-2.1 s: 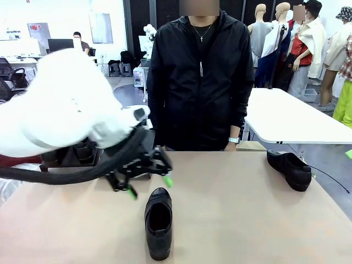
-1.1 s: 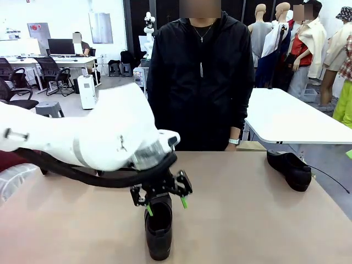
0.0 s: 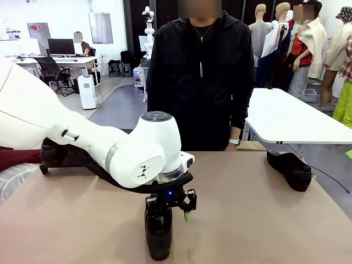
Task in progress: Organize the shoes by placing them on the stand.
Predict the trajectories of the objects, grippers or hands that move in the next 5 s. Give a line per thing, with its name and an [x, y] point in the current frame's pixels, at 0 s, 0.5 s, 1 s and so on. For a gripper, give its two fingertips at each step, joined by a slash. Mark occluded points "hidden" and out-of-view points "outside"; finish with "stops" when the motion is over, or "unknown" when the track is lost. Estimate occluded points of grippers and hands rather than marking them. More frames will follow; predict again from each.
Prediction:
black leather shoe: [158, 223] [158, 223] [158, 213] [158, 203] [158, 193] [158, 183] [138, 167] [100, 148] [89, 145] [99, 133] [110, 132]
robot's left gripper: [186, 218]/[164, 221] [178, 220]/[170, 221] [174, 219]/[172, 219] [175, 216]/[174, 216] [175, 216]/[174, 216] [176, 216]/[175, 216] [154, 165]/[153, 165] [93, 141]/[92, 141] [98, 146]/[97, 145] [102, 131]/[101, 131] [115, 130]/[115, 130]

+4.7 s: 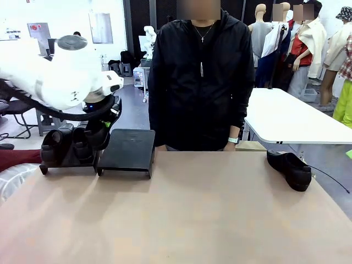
black leather shoe: [103, 124] [114, 137] [116, 141] [117, 144] stops
robot's left gripper: [108, 124]/[108, 124] [120, 136]/[119, 136] [122, 142]/[119, 141] [127, 132]/[113, 128] [121, 142]/[106, 139] [58, 137]/[52, 144] [53, 125]/[44, 144] [49, 131]/[41, 147] stops
robot's right gripper: outside/[350, 158] outside/[350, 158] outside/[350, 158] outside/[350, 158] outside/[350, 158] outside/[350, 158] outside/[350, 158] outside/[350, 158] outside/[350, 158] outside/[337, 160] [303, 159]/[278, 157]

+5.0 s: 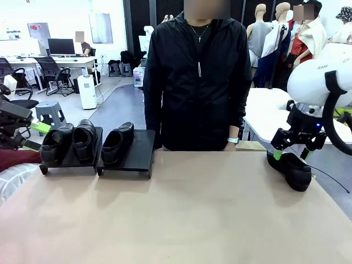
black leather shoe: [290, 169] [290, 169] [290, 169] [290, 169] [290, 169] [289, 168] [289, 167] [301, 171] [309, 177] [276, 187] [223, 203]
robot's right gripper: [303, 159]/[278, 157] [300, 159]/[276, 157] [294, 160]/[271, 156] [293, 164]/[271, 158] [287, 167]/[275, 163] [282, 167]/[281, 166] [282, 164]/[281, 164] [293, 160]/[292, 160] [303, 167]/[302, 166] [269, 171]/[268, 171] [187, 201]/[186, 201]

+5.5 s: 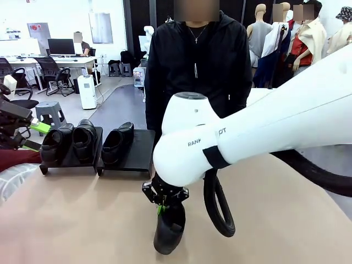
robot's left gripper: [48, 130]/[40, 146] [48, 130]/[40, 146] [48, 130]/[40, 146] [48, 130]/[40, 146] [48, 130]/[40, 146] [48, 130]/[40, 146] [49, 129]/[41, 145] [135, 156]/[108, 164] [154, 192]/[125, 192] [152, 198]/[123, 199] [160, 219]/[131, 219]
robot's right gripper: [160, 213]/[159, 213] [164, 215]/[154, 213] [230, 173]/[206, 164] [341, 174]/[316, 154] outside/[341, 146] stops

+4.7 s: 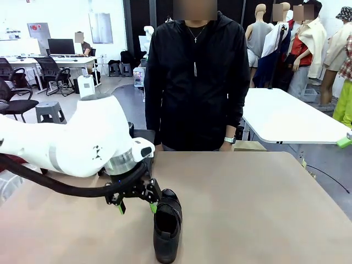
black leather shoe: [167, 226] [167, 226] [167, 226] [166, 226] [163, 224] [148, 174] [126, 143] [121, 138] [134, 135] [141, 133] [142, 137]
robot's left gripper: [154, 208]/[125, 209] [162, 222]/[133, 221] [161, 224]/[138, 223] [155, 223]/[147, 223] [152, 220]/[151, 220] [141, 180]/[140, 180] [102, 134]/[101, 134] [110, 145]/[109, 145] [125, 140]/[124, 140] [130, 131]/[129, 131] [133, 136]/[133, 136]

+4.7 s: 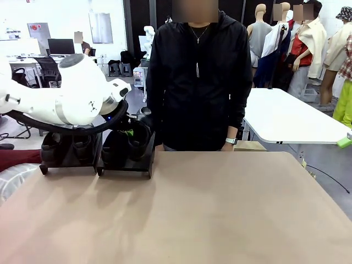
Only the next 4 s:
black leather shoe: [141, 134] [143, 140] [143, 143] [142, 144] stops
robot's left gripper: [131, 133]/[131, 133] [134, 140]/[134, 140] [135, 142]/[134, 142] [134, 140]/[134, 140] [136, 140]/[133, 140] [141, 130]/[127, 132] [137, 144]/[111, 144] [86, 154]/[66, 163] [20, 156]/[3, 176]

